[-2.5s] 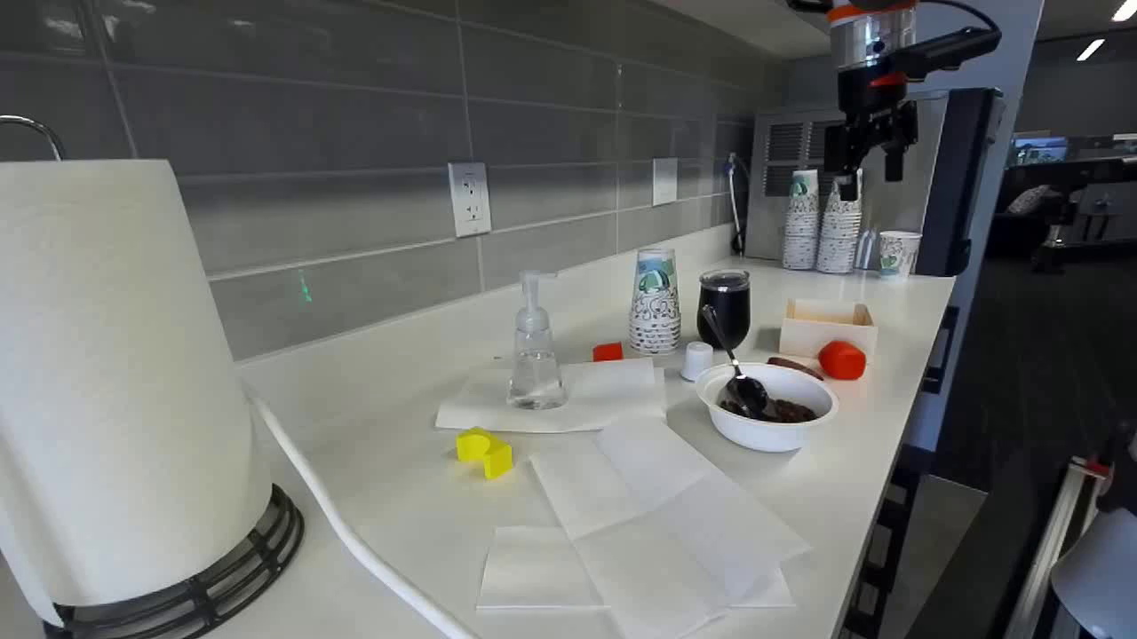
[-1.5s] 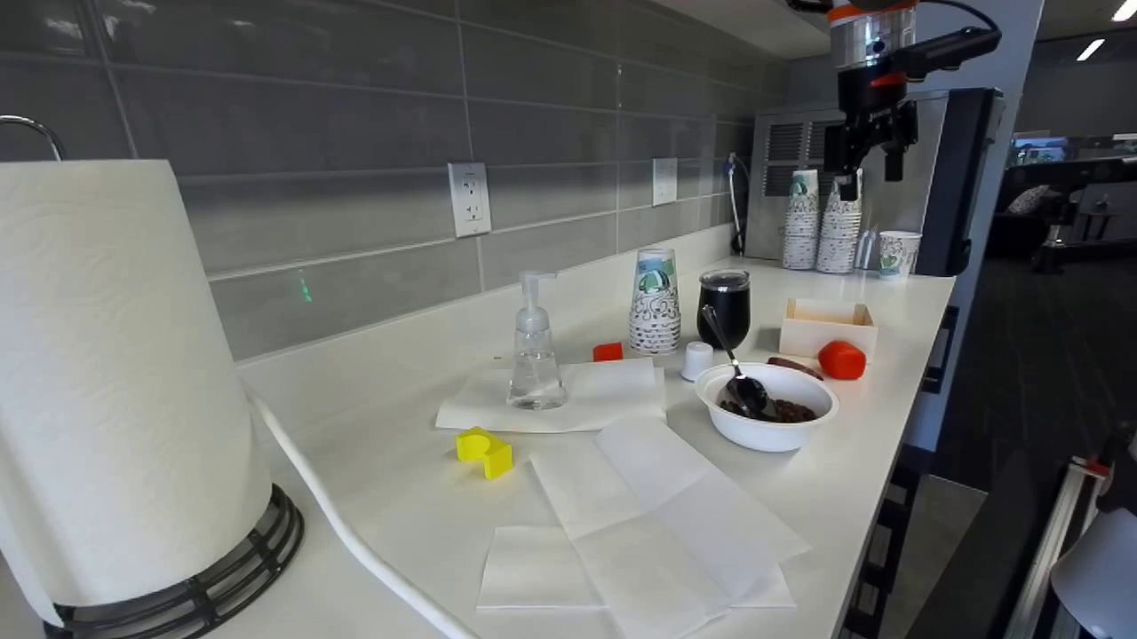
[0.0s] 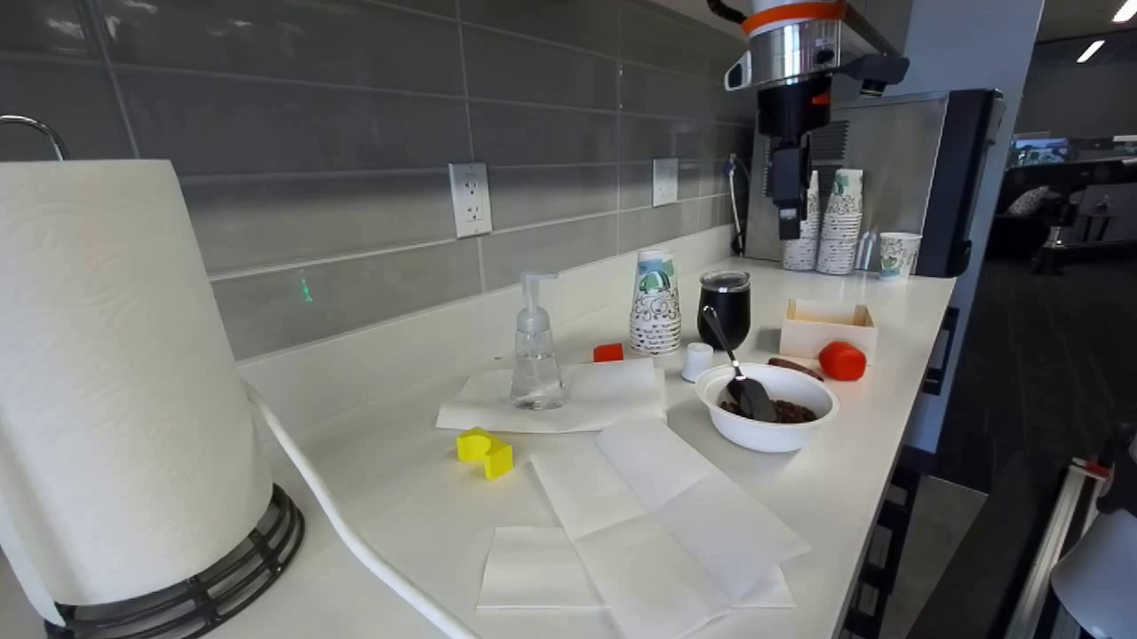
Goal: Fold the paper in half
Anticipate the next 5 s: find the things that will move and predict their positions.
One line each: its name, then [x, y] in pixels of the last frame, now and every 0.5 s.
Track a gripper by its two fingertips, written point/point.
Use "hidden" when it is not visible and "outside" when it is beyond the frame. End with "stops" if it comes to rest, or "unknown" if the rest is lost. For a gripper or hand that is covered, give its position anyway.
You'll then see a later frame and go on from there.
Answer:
unfolded white paper sheet: [661, 522] [661, 522] [661, 522] [661, 522] [661, 522] [661, 522] [661, 522] [660, 521] [656, 515] [657, 502] [650, 478]
gripper: [797, 220]/[791, 237] [763, 266]/[790, 288] [720, 306]/[771, 331] [709, 363]/[742, 382] [657, 387]/[654, 403] [664, 397]/[649, 411] [677, 420]/[655, 436] [672, 432]/[650, 451] [658, 446]/[649, 455] [640, 434]/[639, 434] [649, 419]/[649, 420]

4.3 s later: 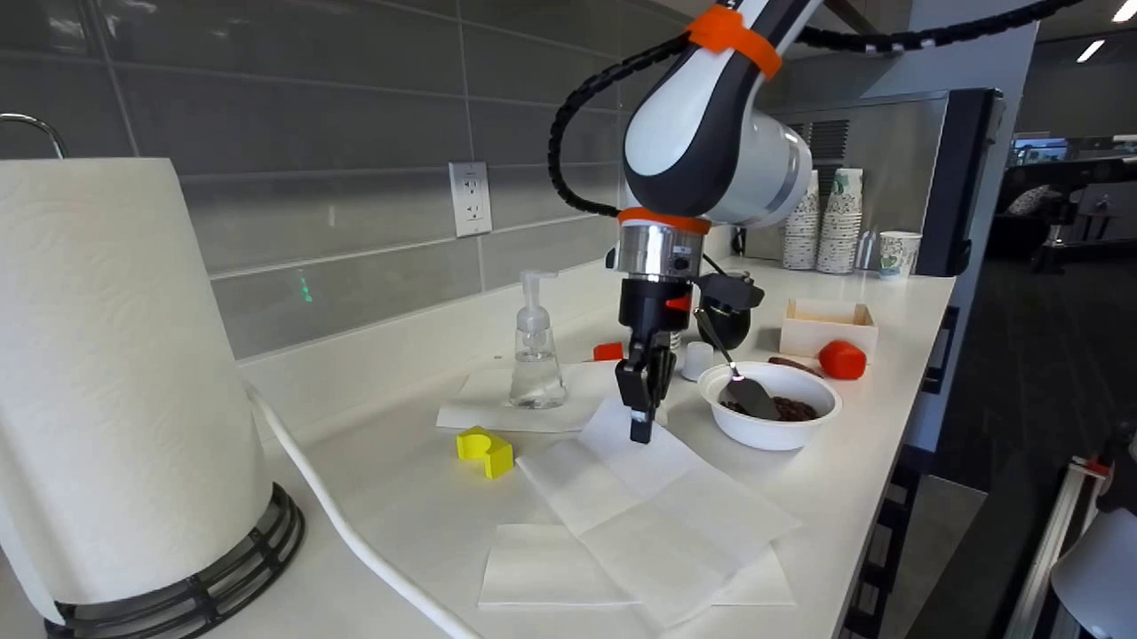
unfolded white paper sheet: [652, 508] [664, 489] [624, 454] [619, 454] [615, 454] [617, 462] [619, 473] [605, 477] [577, 428] [584, 402] [622, 424]
folded white paper towel: [638, 564] [645, 563] [645, 563] [645, 563] [645, 563] [646, 565] [647, 570] [652, 591] stops
gripper: [642, 439]/[641, 440] [655, 431]/[655, 431] [613, 390]/[612, 390] [596, 380]/[595, 381] [607, 384]/[607, 384] [614, 394]/[615, 394] [620, 406]/[620, 407] [609, 409]/[609, 409] [580, 333]/[580, 334] [599, 323]/[599, 323] [627, 354]/[627, 355]

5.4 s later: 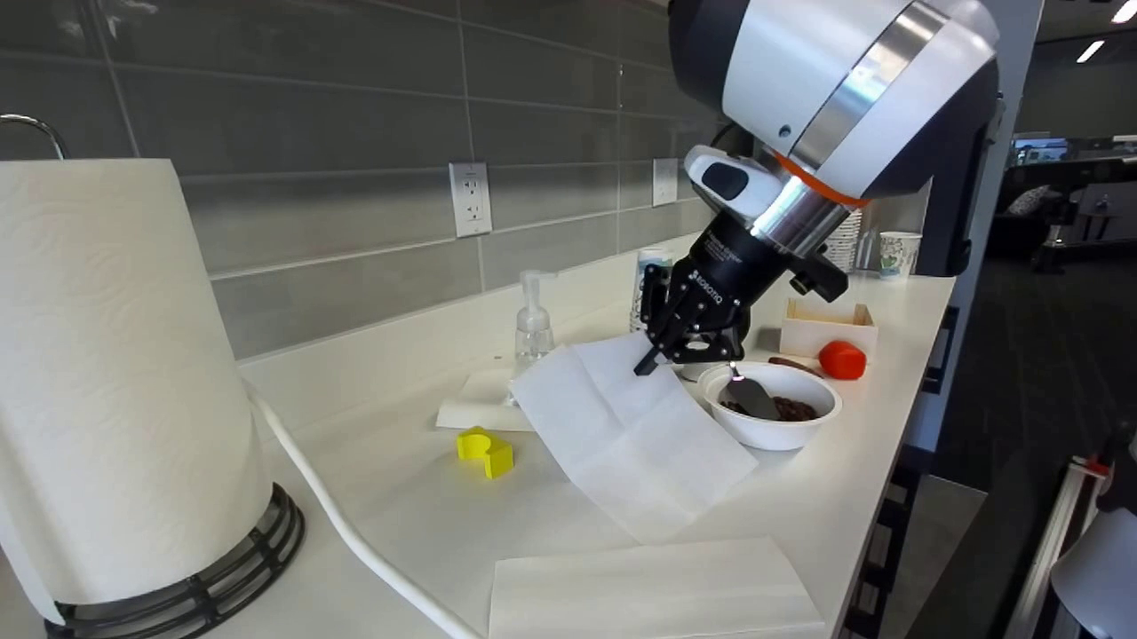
unfolded white paper sheet: [631, 435] [629, 443] [624, 458] [614, 474] [607, 490] [609, 482] [636, 446] [654, 435] [659, 447] [664, 459] [667, 470]
gripper: [638, 370]/[638, 371] [633, 375]/[633, 376] [638, 415]/[639, 415] [635, 442]/[636, 443] [629, 463]/[630, 463] [630, 460]/[631, 460] [616, 444]/[656, 458] [607, 430]/[677, 455] [610, 434]/[681, 462] [609, 423]/[680, 459] [612, 427]/[685, 468]

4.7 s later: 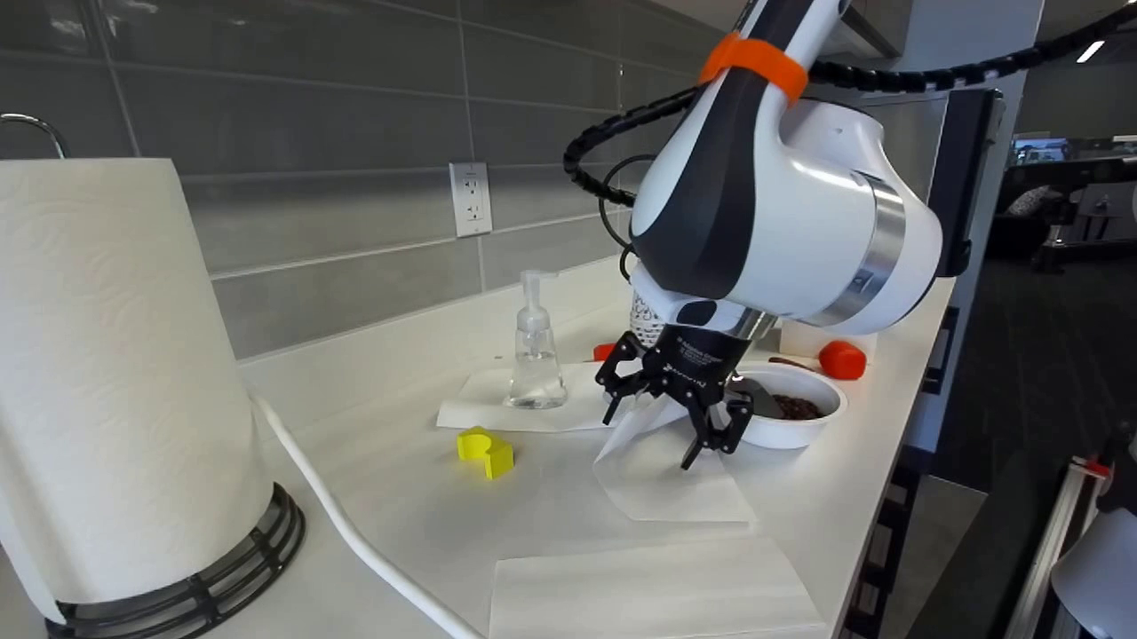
unfolded white paper sheet: [666, 465] [668, 474] [666, 472] [661, 475] [670, 495] [681, 496] [700, 493] [721, 487] [746, 483] [776, 486] [793, 490]
gripper: [609, 421]/[680, 460] [615, 425]/[687, 469] [626, 415]/[697, 468] [639, 438]/[694, 482] [665, 464]/[677, 474] [690, 459]/[691, 460] [703, 432]/[704, 433] [727, 405]/[728, 405] [760, 407]/[761, 408] [774, 429]/[774, 429] [807, 450]/[808, 450]

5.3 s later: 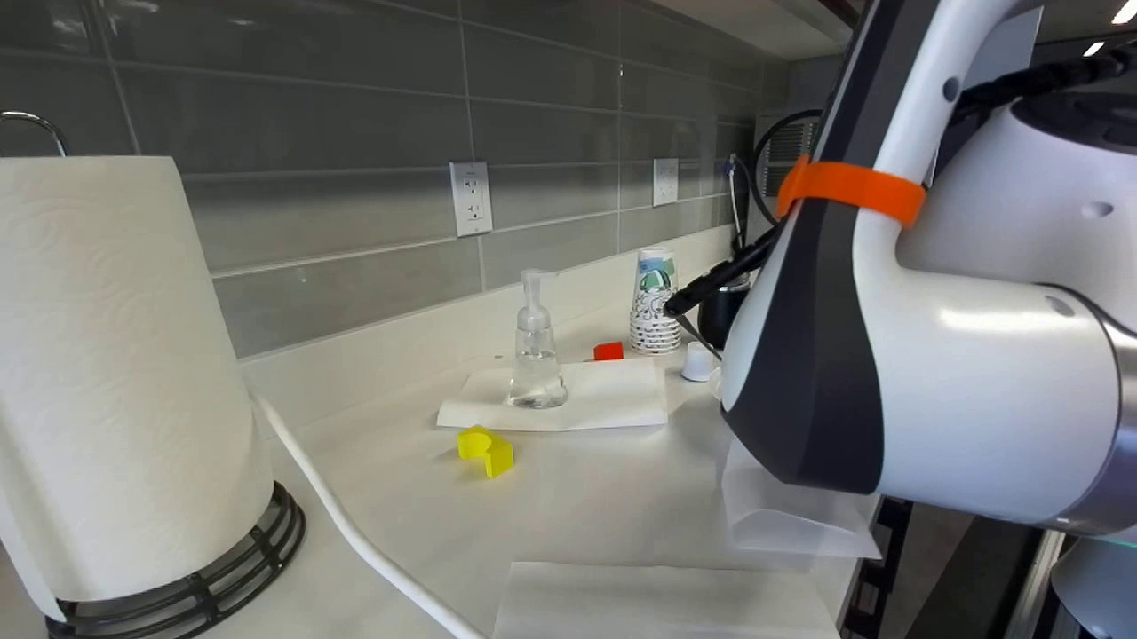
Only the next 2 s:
gripper: [805, 450]/[818, 458] [787, 444]/[852, 481] [780, 456]/[876, 509] [806, 483]/[915, 545] [805, 483]/[918, 560]

